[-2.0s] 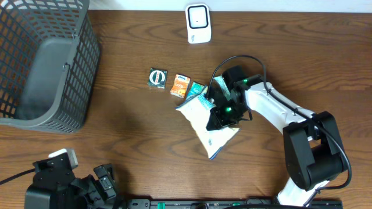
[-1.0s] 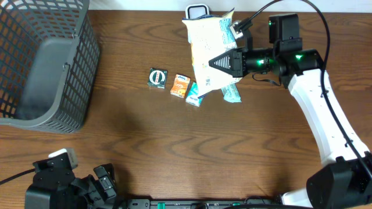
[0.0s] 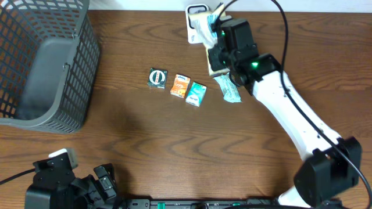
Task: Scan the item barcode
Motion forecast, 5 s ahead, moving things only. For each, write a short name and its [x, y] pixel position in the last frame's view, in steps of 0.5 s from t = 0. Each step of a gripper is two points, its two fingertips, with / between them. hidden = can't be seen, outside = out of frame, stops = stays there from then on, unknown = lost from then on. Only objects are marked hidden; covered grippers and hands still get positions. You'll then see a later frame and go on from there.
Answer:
large white snack bag: [212, 38] [214, 10] [238, 39] [245, 47] [244, 47] [243, 47] [243, 46] [242, 46] [245, 48] [256, 30] [227, 55]
robot's right gripper: [216, 46]/[216, 46] outside [195, 7]/[195, 7] outside [268, 22]/[277, 19] [268, 33]/[289, 47] [249, 41]/[262, 57] [231, 47]/[238, 54] [246, 57]/[246, 57] [259, 57]/[259, 57] [237, 80]/[249, 72]

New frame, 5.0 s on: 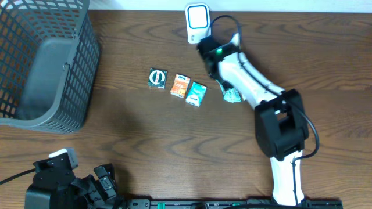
large white snack bag: [227, 55] [223, 71] [227, 74] [227, 74] [223, 73] [218, 52] [212, 30] [206, 9] [248, 27] [290, 45] [315, 56]
robot's right gripper: [237, 80]/[249, 72] [204, 89]/[221, 80] [234, 58]/[259, 59] [225, 73]/[244, 75] [228, 79]/[229, 79] [230, 35]/[231, 35] [208, 6]/[209, 6] [208, 12]/[209, 12] [275, 4]/[276, 4] [314, 47]/[322, 47] [307, 48]/[328, 49]

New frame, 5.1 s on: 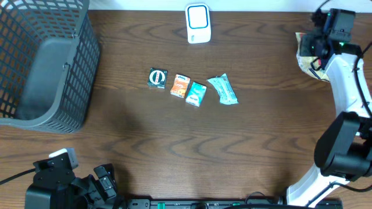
large white snack bag: [315, 56] [314, 56] [336, 62] [338, 63] [341, 64] stops
light teal wipes packet: [223, 89] [223, 89] [223, 89] hidden hidden hidden hidden hidden [224, 93] [220, 100] [241, 107]
robot's right gripper: [306, 42]/[314, 42] [297, 47]/[297, 47] [328, 65]/[328, 65] [293, 42]/[302, 44] [224, 86]/[238, 84] [213, 90]/[227, 83] [218, 95]/[228, 89] [226, 94]/[229, 92] [224, 97]/[224, 97] [220, 105]/[220, 105] [245, 107]/[252, 110]

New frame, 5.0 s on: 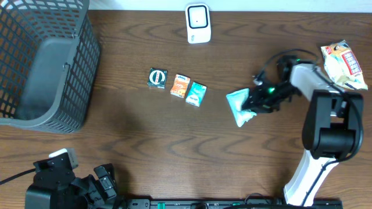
light teal wipes packet: [241, 107] [241, 107] [242, 108] [243, 108] [224, 119] [224, 119] [224, 120] [223, 120] [219, 121] [214, 122] [206, 120]
robot's right gripper: [245, 107]/[252, 110] [250, 94]/[260, 96] [244, 110]/[251, 109] [247, 110]/[247, 110] [221, 116]/[221, 116] [225, 121]/[226, 121] [220, 117]/[229, 116] [216, 119]/[225, 116] [221, 117]/[223, 117] [211, 120]/[212, 120] [197, 121]/[197, 121]

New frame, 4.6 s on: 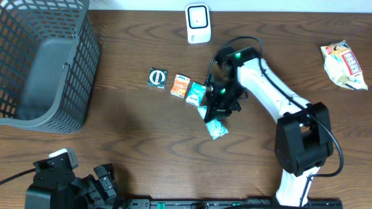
light teal wipes packet: [213, 122] [204, 120] [198, 117] [195, 114] [191, 111] [192, 89] [198, 39] [201, 12] [201, 17] [235, 29] [292, 48]
robot's right gripper: [207, 122]/[208, 122] [195, 119]/[196, 120] [194, 119]/[194, 120] [193, 118]/[193, 118] [191, 114]/[191, 114] [192, 84]/[193, 84] [195, 24]/[196, 24] [200, 16]/[201, 15] [200, 21]/[201, 20] [218, 25]/[219, 25] [287, 42]/[288, 42]

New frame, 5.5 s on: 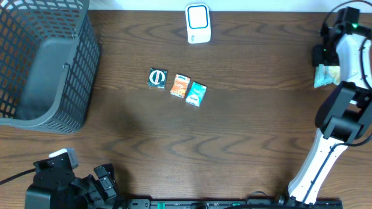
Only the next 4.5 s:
robot's right gripper: [316, 63]/[335, 63] [292, 54]/[309, 54] [219, 61]/[226, 61] [194, 86]/[210, 86] [206, 89]/[223, 88] [216, 90]/[245, 87] [203, 81]/[226, 85] [196, 85]/[213, 92] [191, 89]/[206, 97] [191, 91]/[202, 97]

